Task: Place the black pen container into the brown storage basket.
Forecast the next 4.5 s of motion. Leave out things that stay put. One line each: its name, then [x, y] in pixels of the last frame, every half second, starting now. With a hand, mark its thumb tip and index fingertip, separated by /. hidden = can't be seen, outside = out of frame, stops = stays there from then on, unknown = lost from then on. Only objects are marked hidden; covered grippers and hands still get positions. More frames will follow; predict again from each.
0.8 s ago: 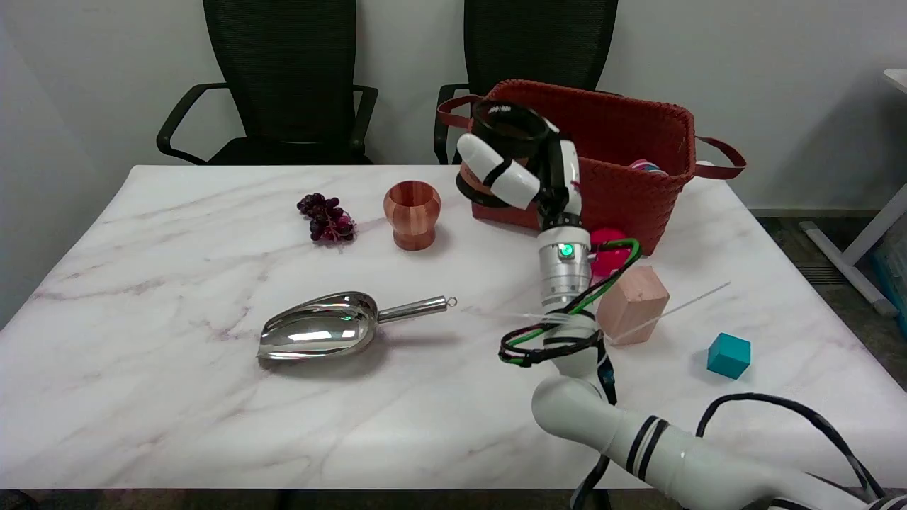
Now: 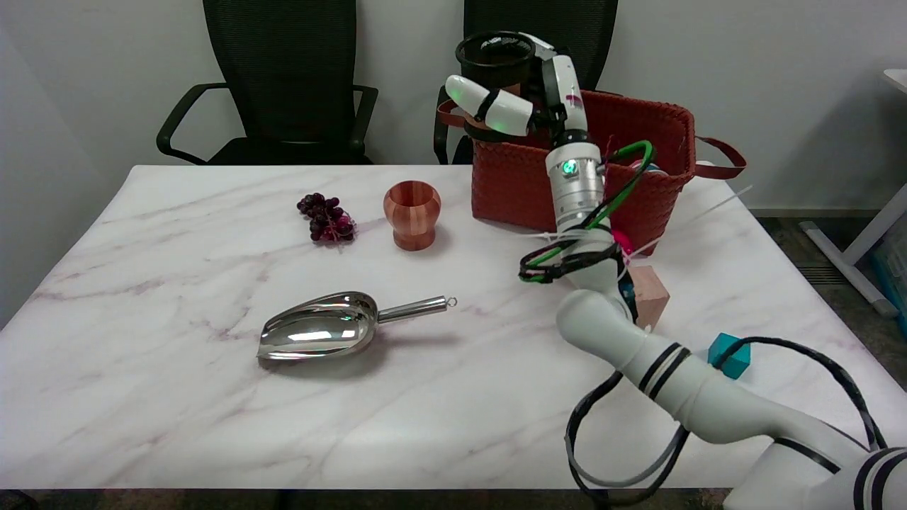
black pen container: [495, 86] [517, 88] [541, 93] [561, 112] [570, 120] [578, 125] hidden hidden hidden hidden
white five-fingered robot hand: [451, 84]/[485, 44] [476, 90]/[498, 57] [501, 100]/[514, 73] [526, 125]/[536, 98] [536, 137]/[544, 109] [547, 144]/[556, 111] [554, 151]/[586, 79] [550, 146]/[600, 46] [574, 107]/[629, 9] [626, 116]/[691, 1]

